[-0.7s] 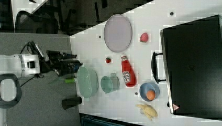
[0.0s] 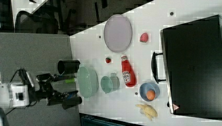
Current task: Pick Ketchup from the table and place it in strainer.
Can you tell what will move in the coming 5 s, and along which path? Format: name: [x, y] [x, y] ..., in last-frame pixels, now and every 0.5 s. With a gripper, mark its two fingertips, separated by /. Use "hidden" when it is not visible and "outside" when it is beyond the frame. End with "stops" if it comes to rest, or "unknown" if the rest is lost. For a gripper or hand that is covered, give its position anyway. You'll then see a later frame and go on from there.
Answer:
red ketchup bottle: [128, 72] [128, 72] [128, 72] [128, 73] [127, 73] [124, 73] [117, 74] [97, 77] [77, 80] [74, 83] [80, 86]
black robot gripper: [78, 92]/[75, 77] [101, 85]/[97, 75] [122, 78]/[117, 74] [128, 77]/[120, 74] [134, 76]/[123, 73] [132, 75]/[121, 72] [125, 76]/[115, 73] [105, 79]/[95, 77] [85, 82]/[75, 81] [82, 85]/[73, 85] [86, 88]/[78, 87]

